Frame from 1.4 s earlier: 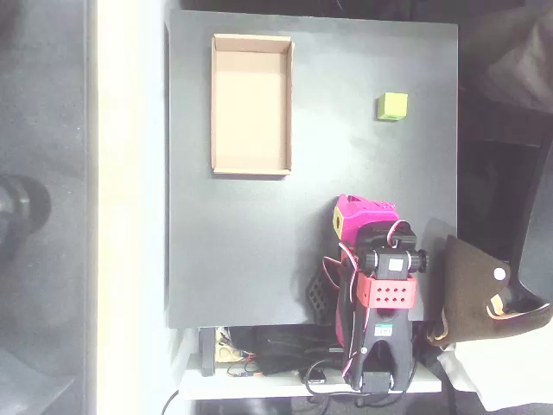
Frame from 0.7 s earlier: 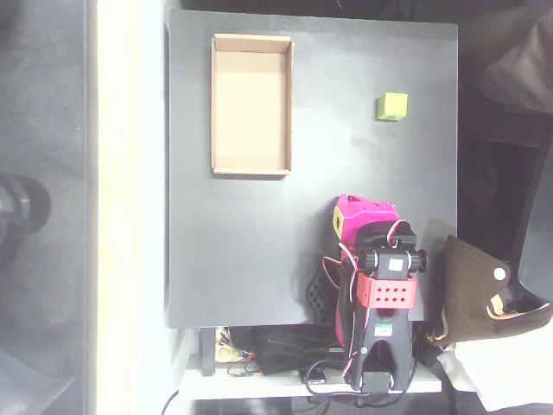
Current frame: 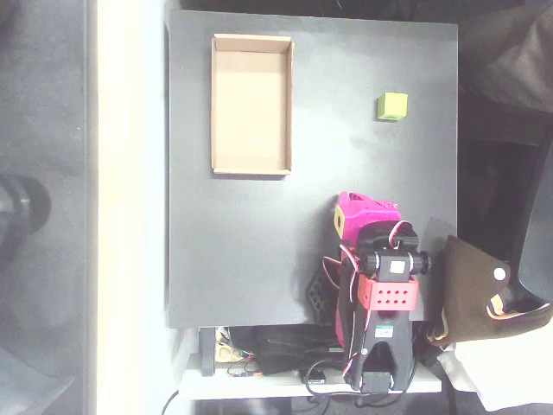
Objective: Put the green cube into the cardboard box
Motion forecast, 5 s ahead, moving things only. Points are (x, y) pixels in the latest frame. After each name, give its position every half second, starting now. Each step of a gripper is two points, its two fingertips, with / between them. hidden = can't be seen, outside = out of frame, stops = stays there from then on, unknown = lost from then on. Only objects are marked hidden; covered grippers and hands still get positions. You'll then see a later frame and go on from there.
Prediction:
gripper: (347, 196)/(347, 196) (366, 169)/(366, 169) (394, 138)/(394, 138) (414, 42)/(414, 42) (414, 51)/(414, 51) (431, 71)/(431, 71) (421, 75)/(445, 86) (398, 78)/(437, 91) (375, 93)/(413, 103) (370, 105)/(406, 114) (370, 106)/(406, 115)

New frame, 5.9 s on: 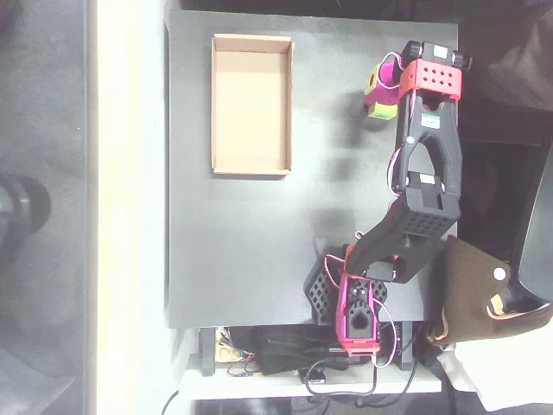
green cube: (384, 105) hidden (443, 43) (425, 35) (339, 42) (264, 66) (252, 83) hidden hidden hidden hidden
gripper: (371, 105)/(386, 109) (386, 79)/(403, 83) (414, 44)/(434, 49) (399, 29)/(423, 32) (316, 40)/(340, 35) (246, 70)/(267, 59) (238, 87)/(257, 77) (236, 93)/(253, 85) (239, 102)/(255, 94) (239, 102)/(255, 94) (239, 102)/(268, 88)

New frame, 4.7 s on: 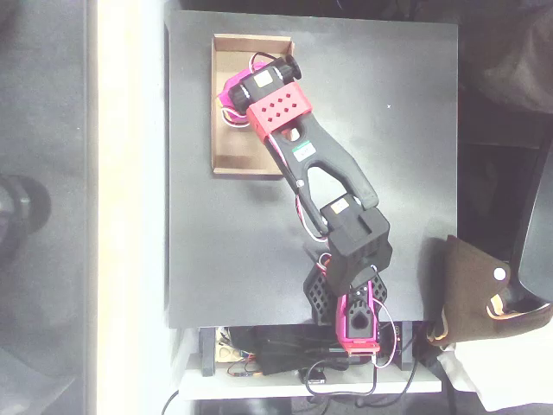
gripper: (238, 103)/(263, 90) (239, 102)/(268, 88) (251, 56)/(287, 42) (352, 7)/(400, 3) (443, 14)/(443, 14) (387, 125)/(387, 125) (364, 161)/(364, 161) (355, 172)/(356, 172) (352, 183)/(352, 183) (351, 187)/(351, 187) (349, 197)/(349, 197)

